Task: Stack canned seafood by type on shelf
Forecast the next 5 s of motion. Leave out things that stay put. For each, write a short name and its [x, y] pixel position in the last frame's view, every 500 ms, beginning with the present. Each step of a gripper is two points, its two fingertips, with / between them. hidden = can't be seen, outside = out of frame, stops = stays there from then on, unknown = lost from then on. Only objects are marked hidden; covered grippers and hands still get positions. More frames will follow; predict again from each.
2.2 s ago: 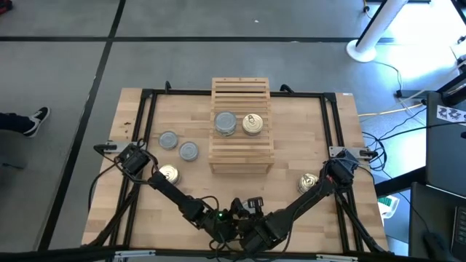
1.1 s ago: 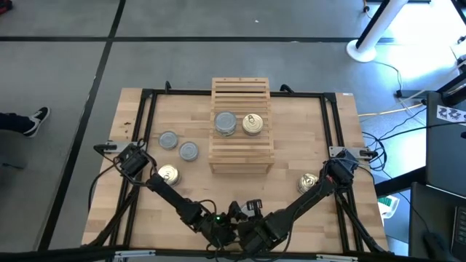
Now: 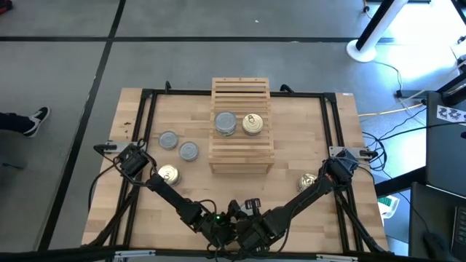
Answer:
silver can with grey lid: [246, 210] [246, 210] [246, 210] [246, 210] [246, 210] [246, 210] [246, 211] [247, 211] [250, 212] [248, 192] [232, 143]
robot's left gripper: [247, 216]/[241, 226] [247, 215]/[241, 225] [247, 215]/[240, 225] [246, 217]/[240, 226] [247, 215]/[241, 224] [246, 216]/[242, 222] [245, 217]/[242, 221] [246, 217]/[243, 221] [247, 214]/[244, 219] [245, 195]/[243, 200] [228, 147]/[227, 153]
robot's right gripper: [249, 223]/[249, 223] [250, 222]/[250, 222] [250, 222]/[250, 222] [251, 222]/[251, 222] [249, 222]/[249, 222] [250, 222]/[250, 222] [251, 224]/[251, 223] [257, 226]/[255, 218] [263, 214]/[261, 206] [270, 200]/[268, 192] [279, 180]/[279, 172]

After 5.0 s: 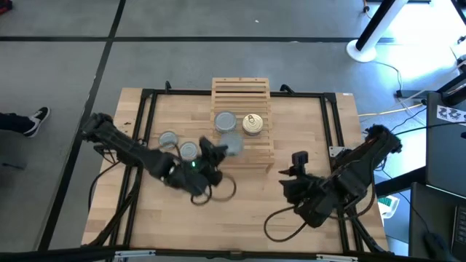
silver can with grey lid: [232, 143] [226, 119] stops
robot's left gripper: [228, 147]/[227, 153] [224, 121]/[224, 127] [220, 121]/[219, 127] [220, 119]/[219, 126] [221, 119]/[219, 128] [222, 119]/[219, 128] stops
robot's right gripper: [279, 180]/[279, 172] [276, 184]/[276, 176] [275, 185]/[276, 177] [275, 185]/[275, 177] [275, 185]/[275, 177] [275, 185]/[275, 177] [275, 185]/[275, 177] [275, 185]/[275, 177] [275, 185]/[275, 177] [275, 185]/[275, 177] [276, 189]/[276, 181]

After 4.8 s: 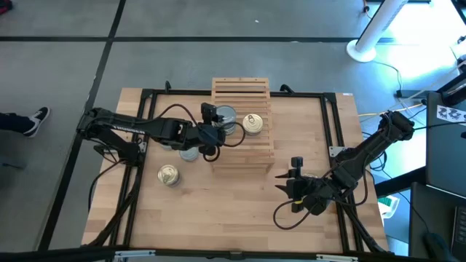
robot's left gripper: [224, 117]/[223, 128] [224, 117]/[223, 128] [223, 116]/[223, 127] [222, 113]/[223, 126] [223, 116]/[223, 129] [224, 124]/[223, 137] [225, 141]/[223, 154] [224, 150]/[224, 166] [228, 159]/[227, 173] [231, 163]/[229, 176] [231, 163]/[229, 176]
robot's right gripper: [275, 186]/[275, 178] [277, 191]/[276, 183] [277, 191]/[276, 183] [277, 191]/[276, 183] [277, 191]/[276, 183] [277, 191]/[276, 183] [277, 192]/[276, 184] [289, 206]/[288, 198] [304, 200]/[305, 193] [306, 197]/[308, 190] [306, 195]/[307, 188]

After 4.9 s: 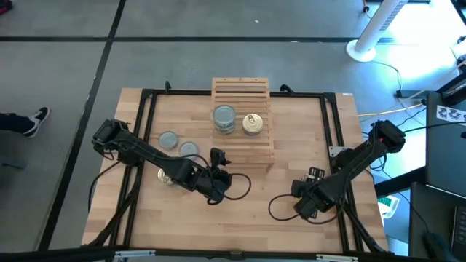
robot's right gripper: [306, 195]/[307, 188] [306, 193]/[307, 186] [306, 187]/[306, 187] [302, 195]/[302, 195] [299, 197]/[299, 197] [306, 197]/[306, 197] [310, 194]/[310, 191] [306, 190]/[307, 173] [309, 187]/[302, 169] stops

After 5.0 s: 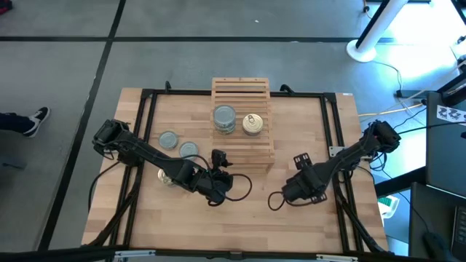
gold-lidded can with red label: hidden hidden hidden hidden hidden [275, 172] [266, 140] [257, 122] [255, 122] stops
robot's left gripper: [232, 165]/[231, 178] [232, 165]/[231, 178] [232, 165]/[231, 178] [232, 165]/[231, 178] [231, 171]/[229, 184] [239, 174]/[237, 188] [241, 171]/[240, 184] [251, 150]/[253, 164] [252, 138]/[255, 152] [254, 124]/[259, 138] [251, 116]/[257, 129]
robot's right gripper: [311, 185]/[304, 169] [311, 184]/[305, 168] [310, 184]/[306, 172] [309, 183]/[307, 174] [303, 186]/[301, 176] [278, 172]/[278, 161] [270, 140]/[271, 131] [259, 121]/[263, 115] [257, 121]/[260, 116] stops

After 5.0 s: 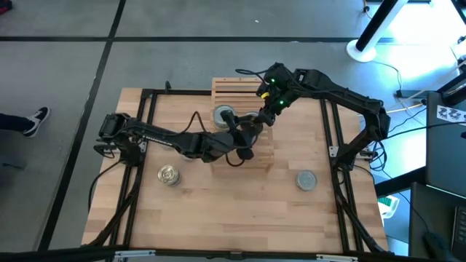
robot's right gripper: [254, 122]/[257, 117] [254, 122]/[258, 115] [254, 121]/[259, 114] [259, 122]/[262, 113] [259, 125]/[262, 116] [259, 126]/[262, 119] [258, 127]/[262, 122] [258, 127]/[262, 121] [261, 126]/[266, 118] stops

